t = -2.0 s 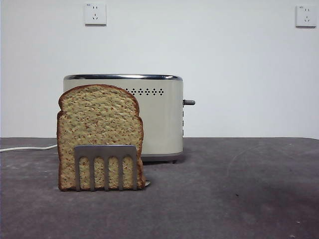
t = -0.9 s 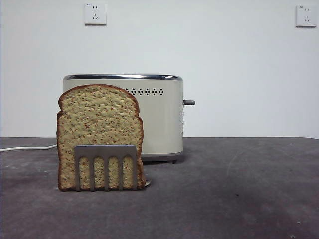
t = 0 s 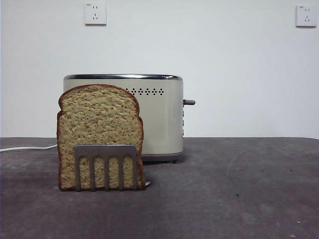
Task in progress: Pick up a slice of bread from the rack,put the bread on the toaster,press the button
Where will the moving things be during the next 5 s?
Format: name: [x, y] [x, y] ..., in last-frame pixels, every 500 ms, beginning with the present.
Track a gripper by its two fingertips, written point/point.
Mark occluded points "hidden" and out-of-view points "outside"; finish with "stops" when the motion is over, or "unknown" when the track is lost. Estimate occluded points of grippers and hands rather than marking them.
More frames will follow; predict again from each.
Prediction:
slice of bread: [100, 138] [100, 138] [100, 138] [100, 138] [100, 138] [104, 109] [114, 32] [114, 33] [120, 52] [120, 79] [125, 81]
left gripper: outside outside [67, 13]/[70, 11] [86, 80]/[95, 76] [96, 102]/[102, 99] [98, 101]/[101, 99] outside [110, 6]/[112, 5] [116, 32]/[118, 31] [119, 52]/[121, 52] [109, 20]/[120, 22]

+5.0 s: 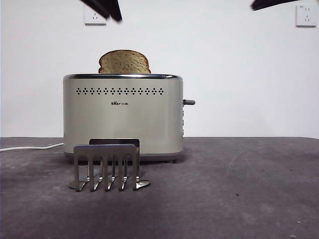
slice of bread: [125, 81] [125, 81] [125, 81] [125, 89] [125, 99] [125, 102] [123, 87] [122, 81] stops
gray toaster lever: [189, 103] [189, 103] [189, 103] [190, 110] [190, 122] [189, 124] [189, 108] [189, 103] stops
right gripper: [252, 7]/[253, 9] [208, 54]/[209, 55] [189, 84]/[190, 85] [188, 105]/[189, 106] [188, 117]/[189, 118] [187, 119]/[189, 121] [198, 55]/[199, 56] outside outside outside outside

